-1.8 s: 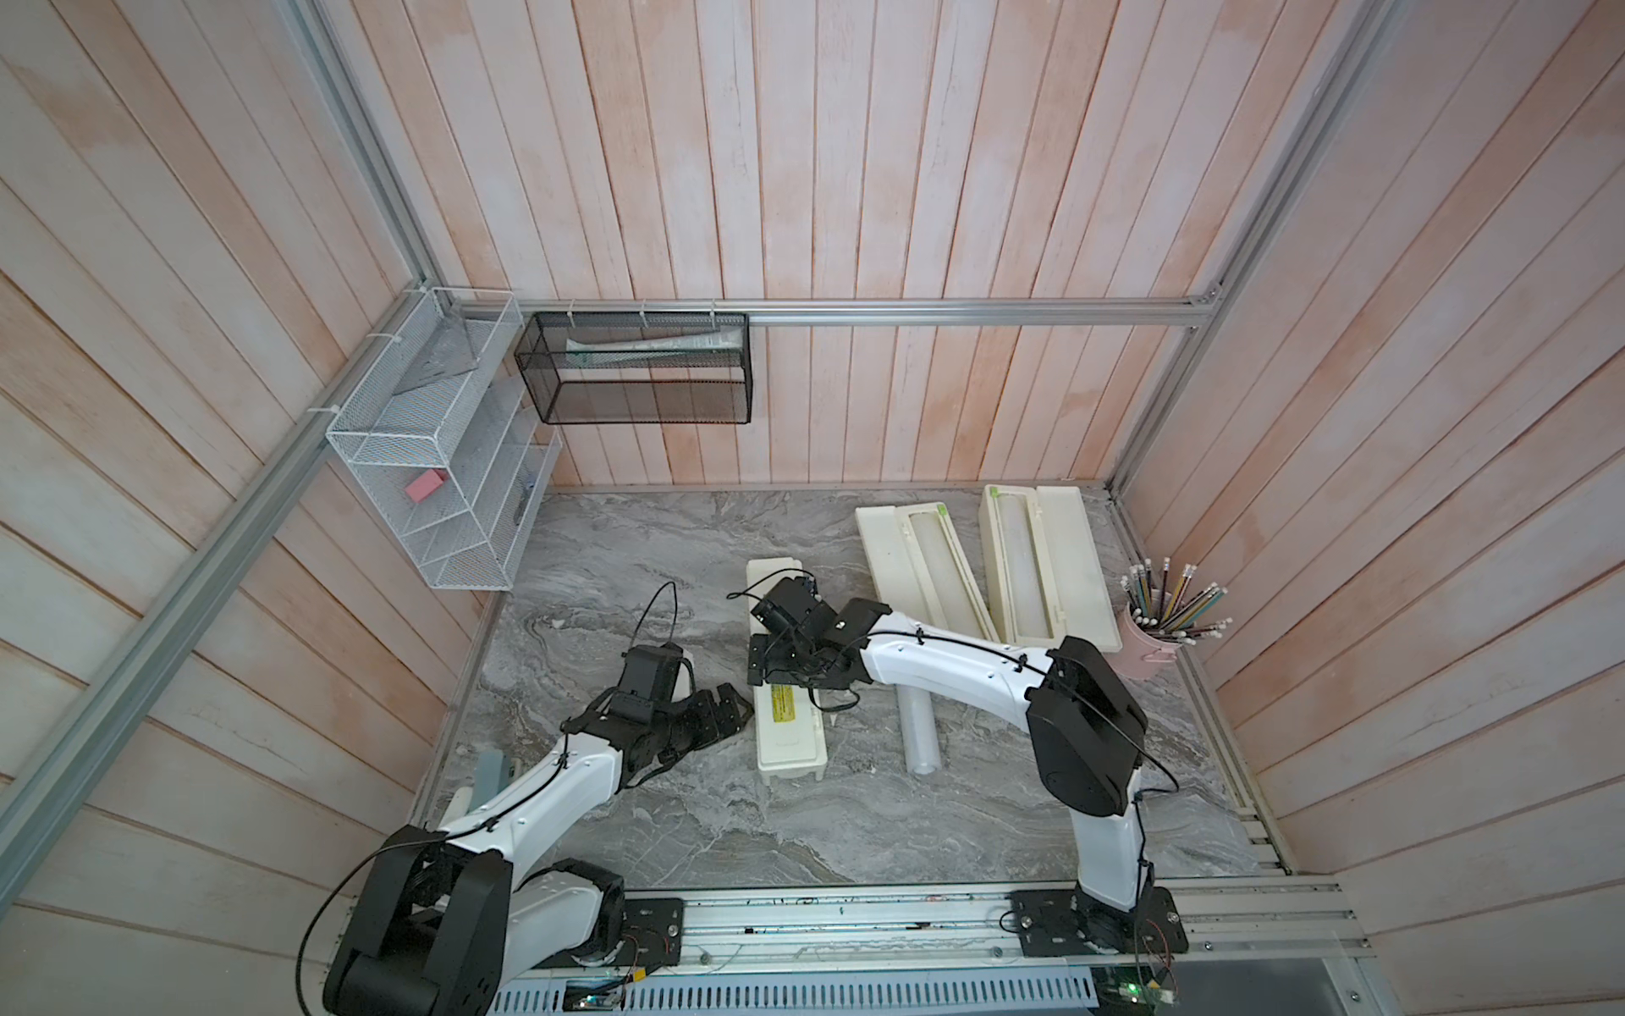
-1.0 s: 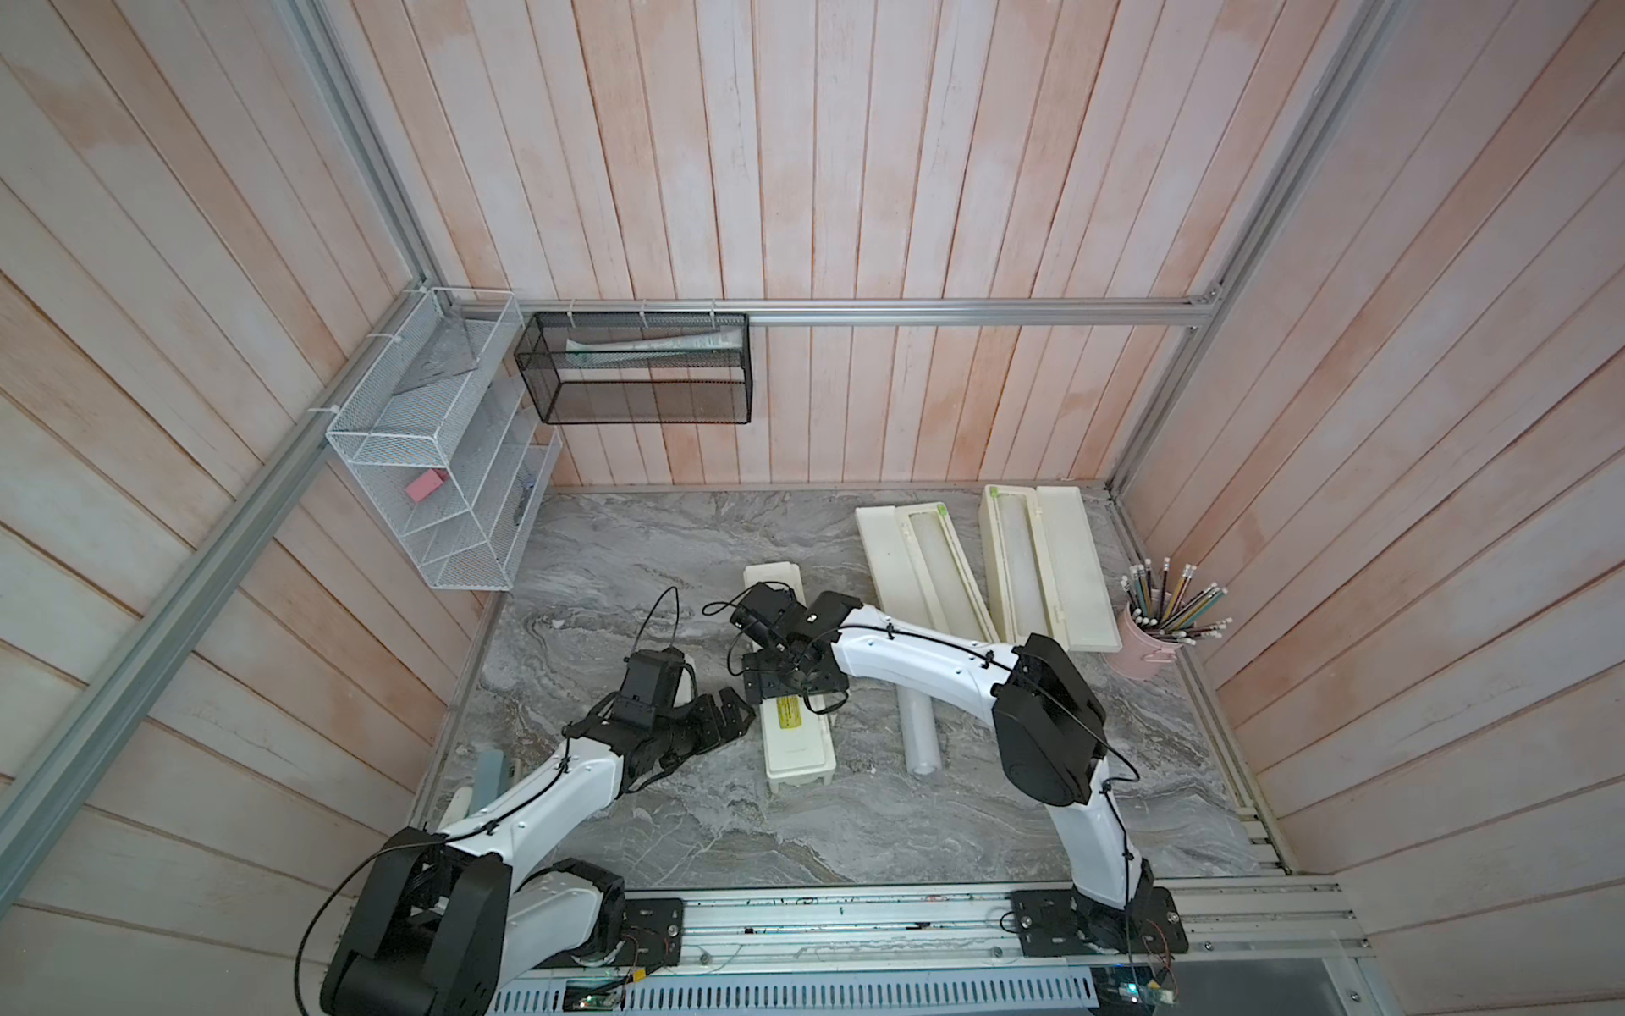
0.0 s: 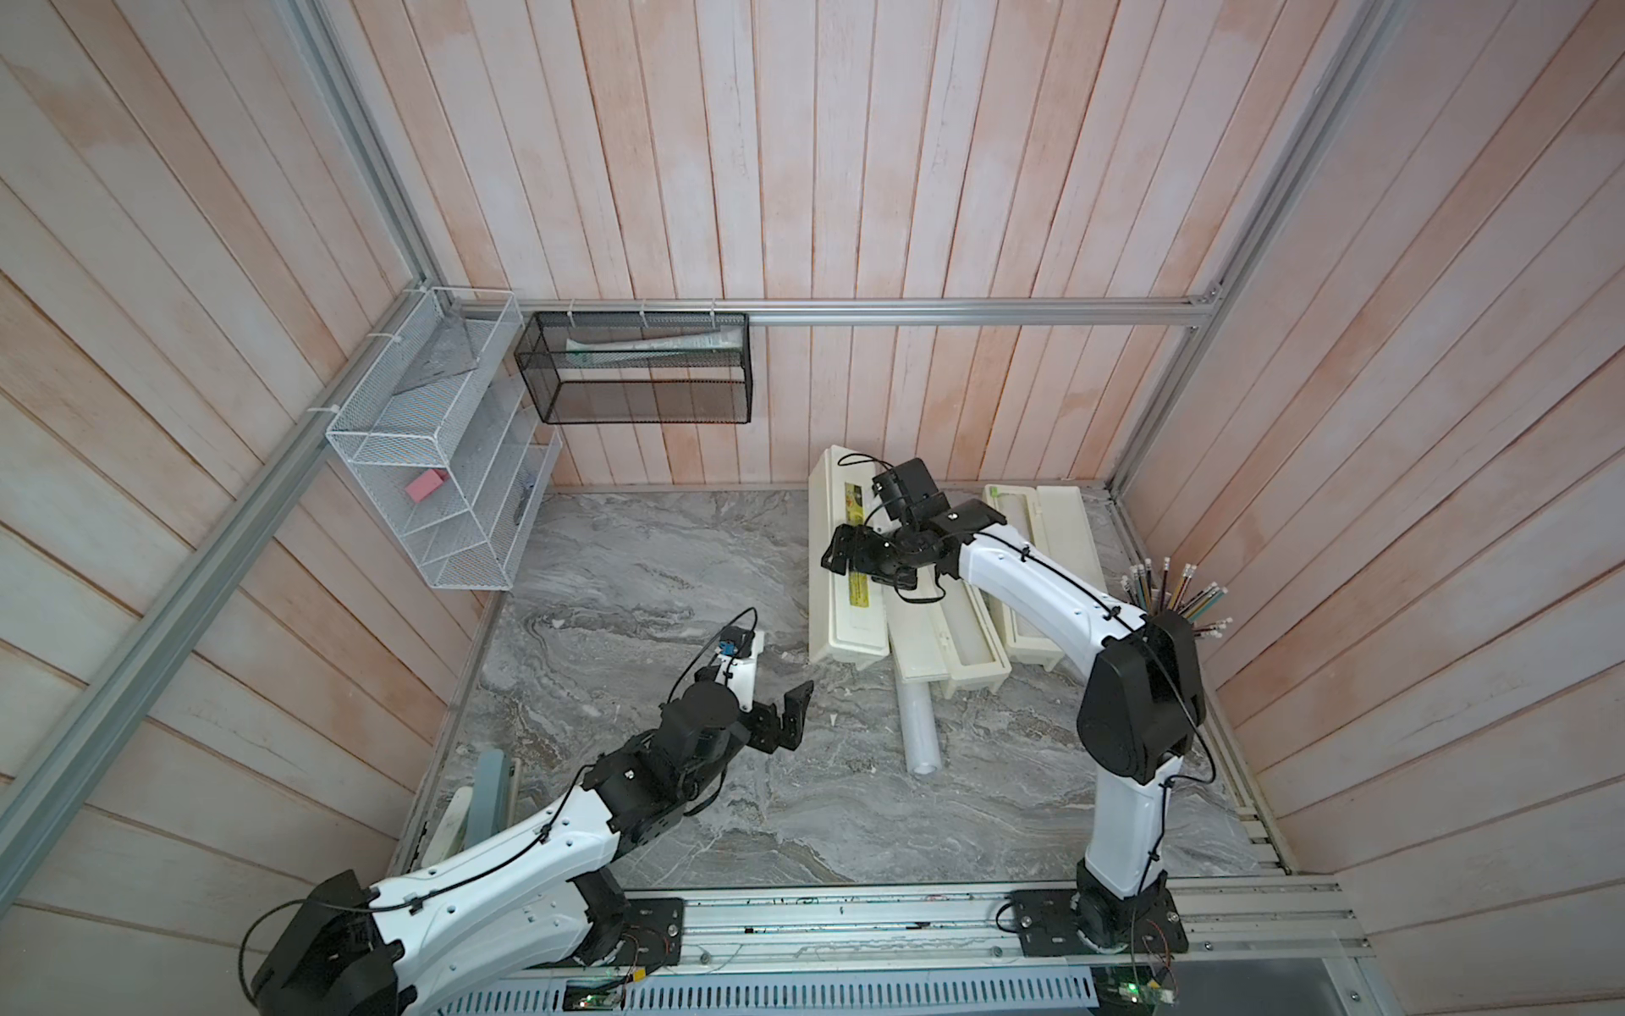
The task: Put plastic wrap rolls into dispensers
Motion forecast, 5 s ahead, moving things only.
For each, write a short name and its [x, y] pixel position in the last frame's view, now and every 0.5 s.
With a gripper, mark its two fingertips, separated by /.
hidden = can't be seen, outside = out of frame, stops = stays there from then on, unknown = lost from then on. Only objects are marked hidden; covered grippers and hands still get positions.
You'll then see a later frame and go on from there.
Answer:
cream dispenser lid with yellow label: [853, 551] [849, 544] [844, 537] [840, 530] [838, 528] [823, 537] [825, 538] [838, 521] [844, 518] [845, 526] [845, 554]
cream dispenser base tray: [845, 559] [837, 554] [829, 550] [822, 546] [820, 544] [804, 557] [801, 565] [796, 585] [790, 613] [774, 635] [772, 640]
robot's left gripper: [748, 665]/[810, 684] [786, 633]/[844, 675] [807, 613]/[859, 655] [808, 606]/[856, 644] [804, 609]/[849, 640] [799, 609]/[846, 637] [794, 616]/[843, 642] [793, 641]/[841, 666] [781, 648]/[835, 669] [747, 675]/[813, 689] [729, 695]/[795, 704]
robot's right gripper: [823, 562]/[869, 573] [825, 534]/[867, 551] [820, 532]/[859, 552] [812, 541]/[850, 561] [810, 539]/[848, 561] [797, 571]/[836, 591] [802, 570]/[841, 589] [812, 560]/[849, 580] [819, 545]/[856, 564] [822, 559]/[864, 575] [818, 586]/[863, 598]

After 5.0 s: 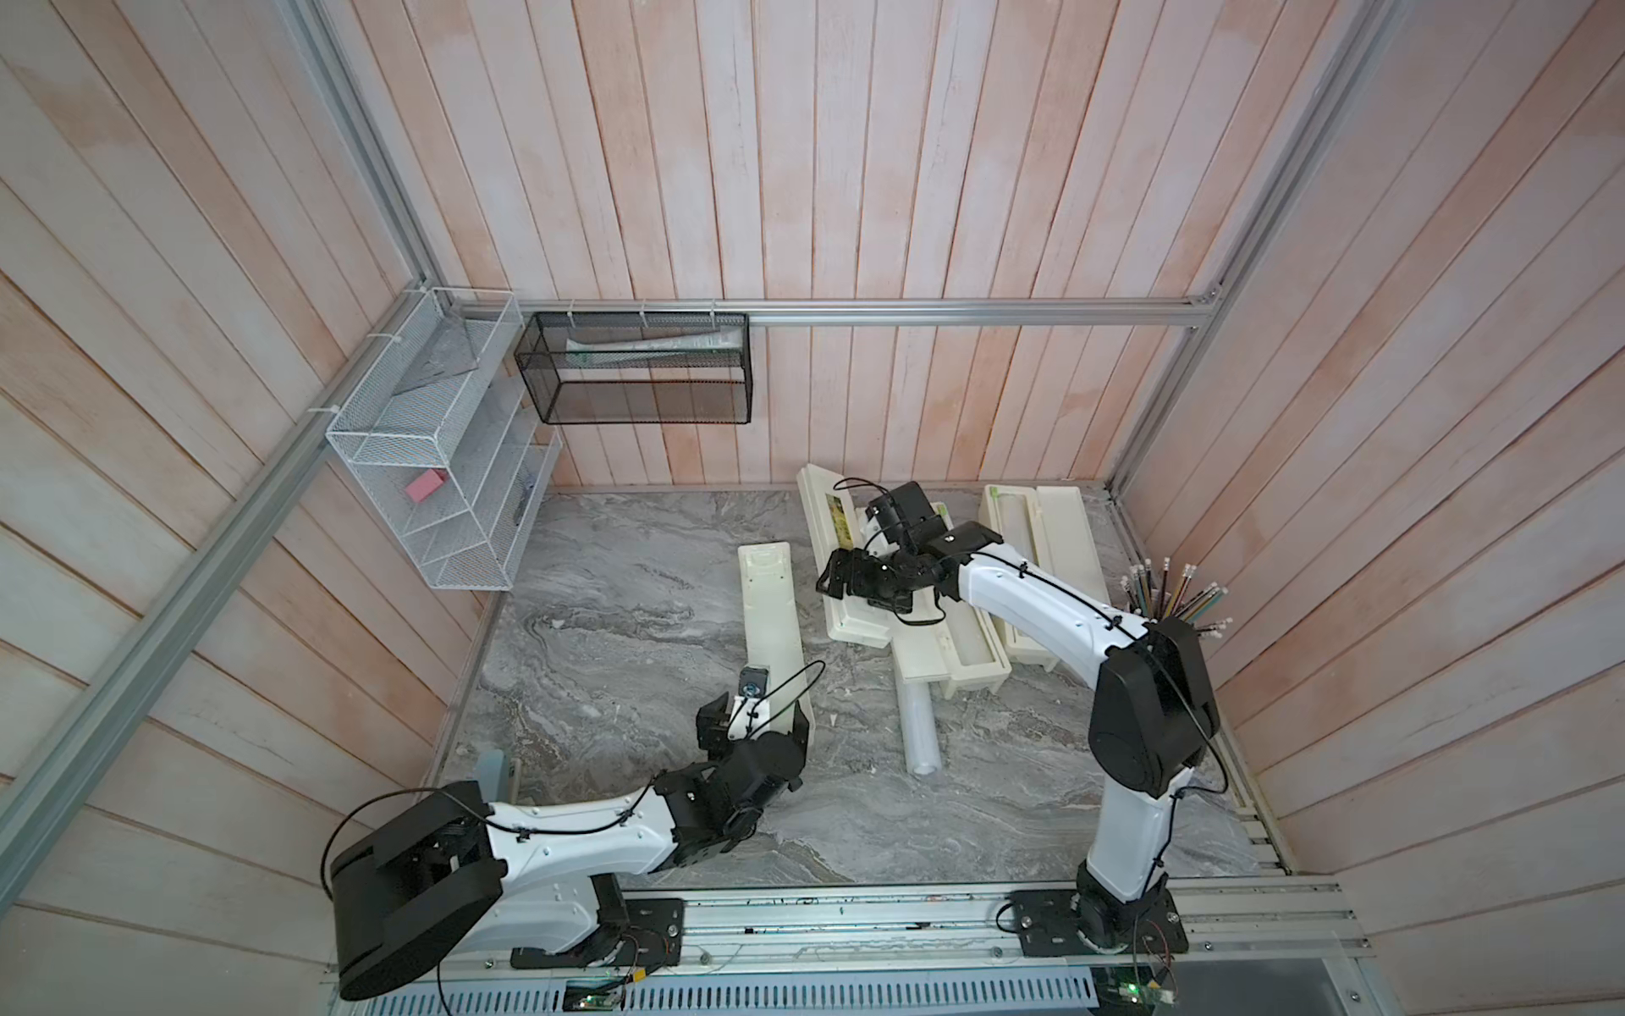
cream dispenser lid with yellow label: [845, 554] [835, 569] [831, 583] [831, 584] [833, 584] [835, 582] [825, 599] stops
robot's left gripper: [729, 695]/[795, 704] [697, 657]/[749, 648] [708, 659]/[756, 650] [720, 651]/[766, 643] [726, 648]/[769, 641] [733, 646]/[763, 642] [734, 651]/[750, 649] [734, 654]/[747, 652] [728, 667]/[736, 665] [718, 677]/[725, 675] [712, 684]/[730, 679]
robot's right gripper: [818, 586]/[863, 598] [808, 602]/[856, 608] [804, 613]/[859, 612] [808, 611]/[863, 609] [808, 610]/[863, 608] [809, 610]/[865, 606] [804, 597]/[860, 598] [821, 608]/[875, 606] [858, 688]/[911, 683] [899, 737]/[950, 736] [898, 728]/[942, 730]

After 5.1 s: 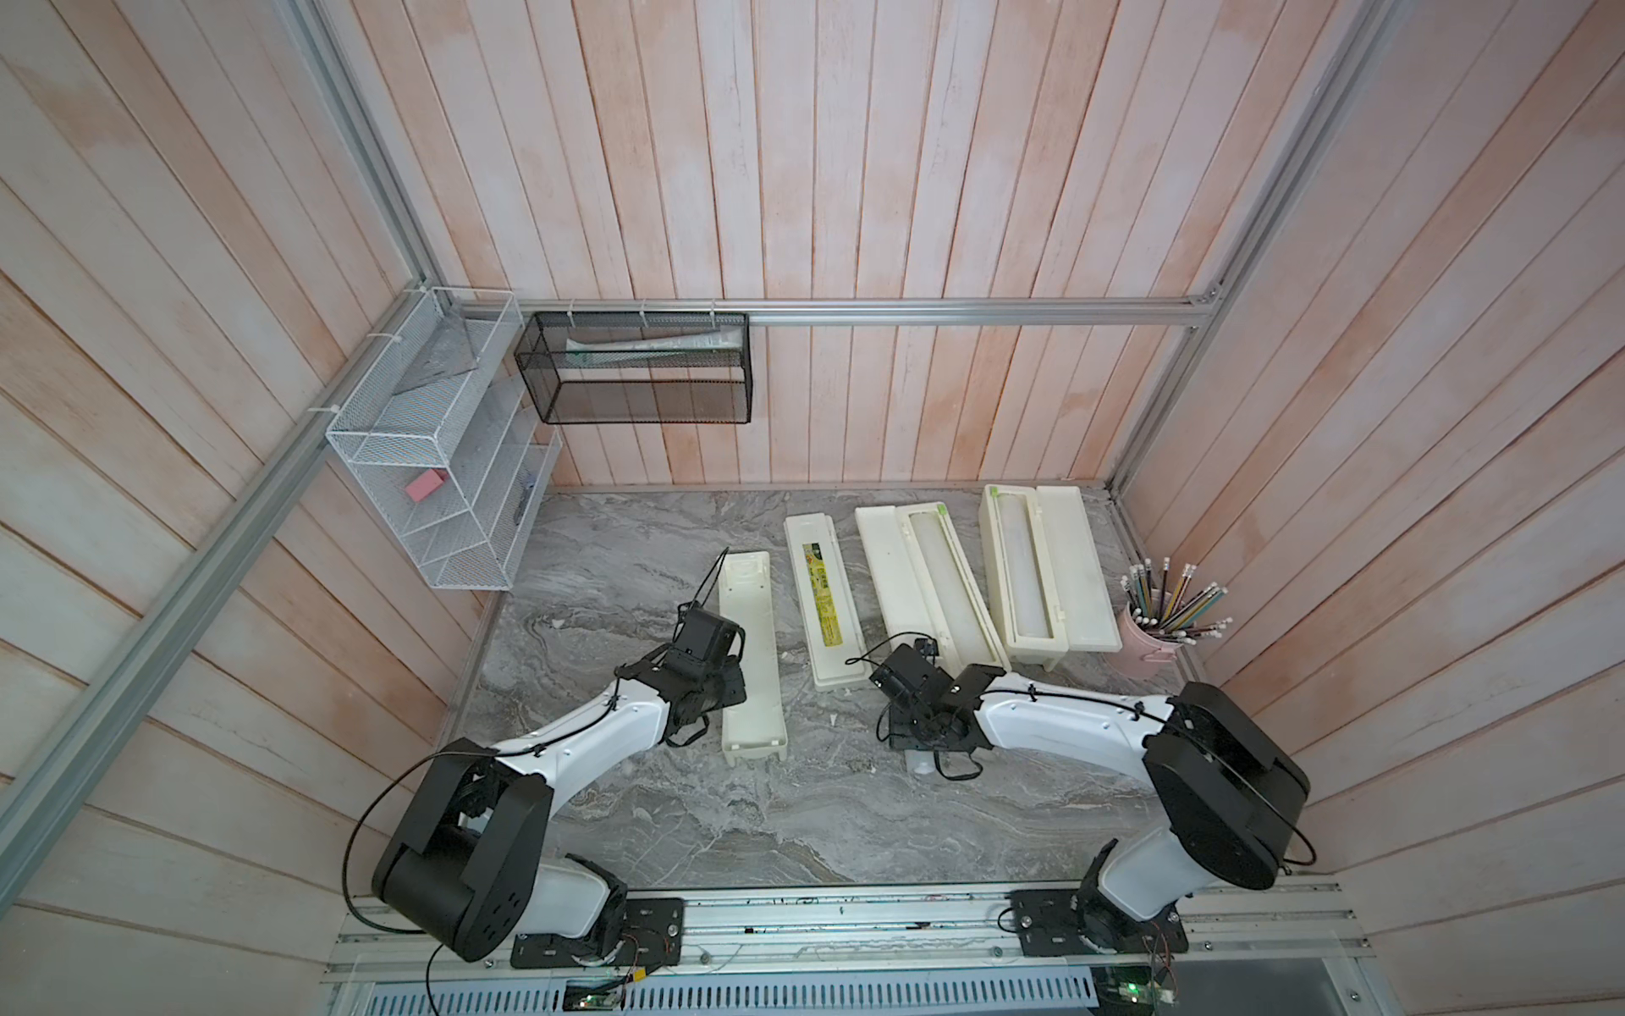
translucent plastic wrap roll: [909, 678] [891, 688] [889, 704] [888, 704] [881, 692] [849, 637] [797, 605] [768, 617] [754, 639] [760, 656] [762, 660]
robot's left gripper: [713, 684]/[730, 679] [716, 685]/[731, 681] [716, 685]/[732, 681] [719, 687]/[736, 683] [732, 693]/[749, 688] [719, 703]/[775, 686] [674, 685]/[731, 661] stops
robot's right gripper: [899, 727]/[937, 728] [888, 741]/[919, 737] [876, 755]/[928, 743] [870, 720]/[904, 713] [870, 714]/[900, 707] [833, 642]/[864, 638] [775, 613]/[804, 611] [743, 621]/[771, 621] [737, 651]/[765, 652] [742, 667]/[771, 668] [724, 648]/[771, 647]

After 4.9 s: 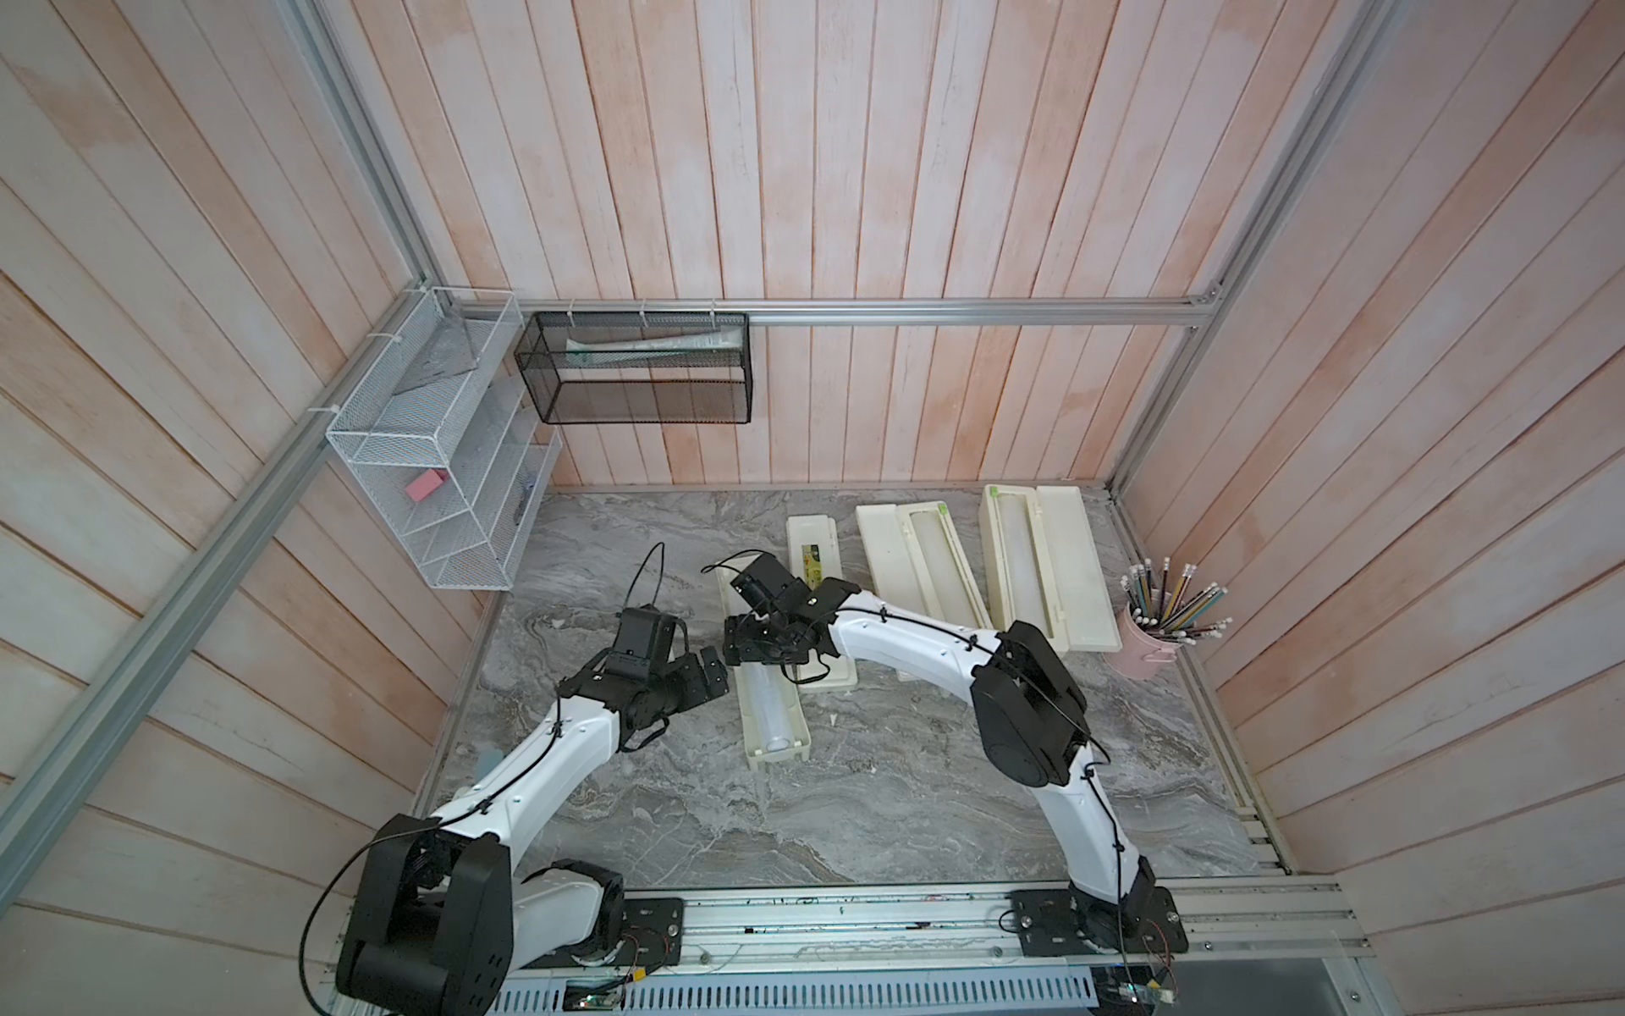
cream dispenser lid with yellow label: [820, 602] [820, 602] [820, 602] [823, 602] [825, 599] [830, 561] [848, 567] [851, 576] [851, 565] [853, 574] [851, 579]
robot's left gripper: [669, 697]/[725, 673] [681, 692]/[735, 669] [688, 690]/[740, 667] [703, 680]/[755, 661] [709, 671]/[761, 651] [730, 667]/[764, 653] [781, 668]/[782, 667] [780, 711]/[781, 710] [768, 652]/[797, 643] [742, 672]/[771, 663] [733, 676]/[764, 667]
robot's right gripper: [724, 651]/[769, 651] [749, 589]/[807, 586] [800, 602]/[854, 601] [797, 619]/[849, 618] [800, 616]/[848, 615] [803, 577]/[852, 578] [821, 585]/[872, 588] [824, 594]/[874, 596] [823, 582]/[873, 586] [826, 591]/[876, 595] [825, 597]/[875, 601]

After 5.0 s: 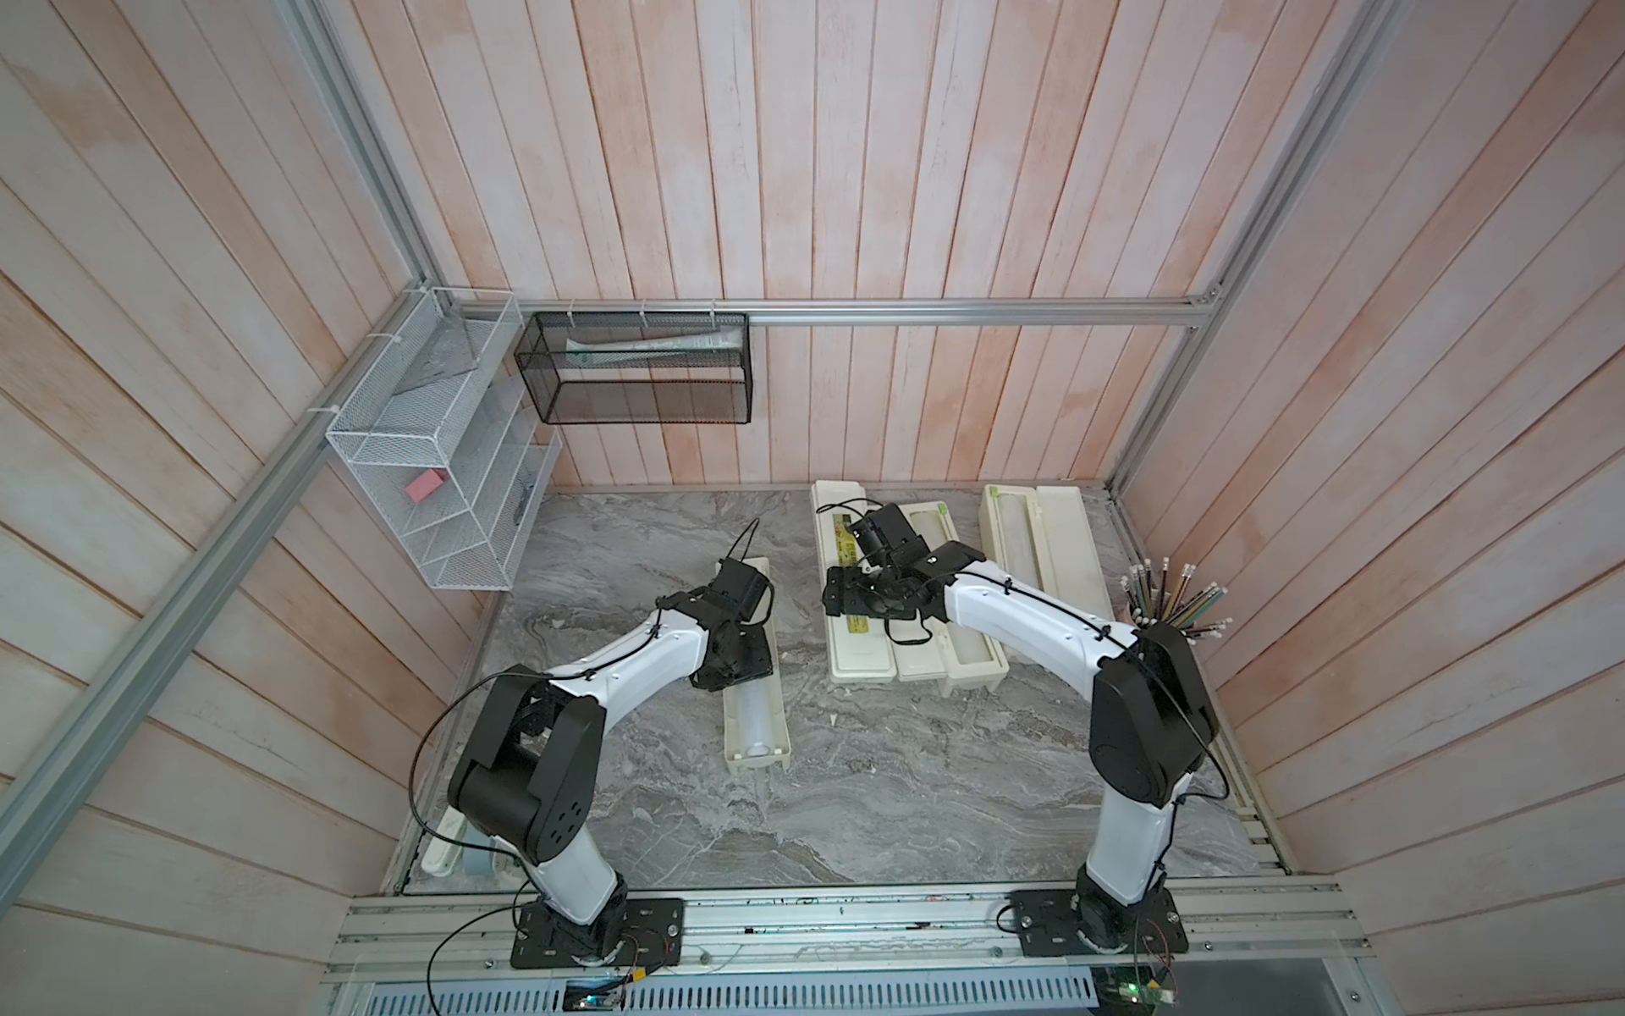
cream dispenser lid with yellow label: [851, 579] [851, 582] [851, 582] [851, 582] [849, 582] [845, 582] [805, 577] [805, 605] [800, 612] [787, 628] [777, 643]
robot's left gripper: [733, 676]/[764, 667] [741, 678]/[769, 671] [734, 667]/[763, 660] [734, 654]/[764, 647] [734, 671]/[763, 665] [730, 658]/[773, 649] [701, 651]/[751, 630] [738, 673]/[782, 649] [719, 672]/[768, 646] [718, 714]/[760, 688] [723, 728]/[762, 703]
robot's right gripper: [825, 597]/[875, 601] [825, 599]/[874, 602] [825, 599]/[874, 603] [824, 599]/[873, 603] [824, 599]/[873, 603] [821, 601]/[870, 604] [780, 597]/[829, 601] [781, 622]/[830, 627] [775, 632]/[826, 634] [754, 653]/[806, 655] [751, 662]/[803, 663]

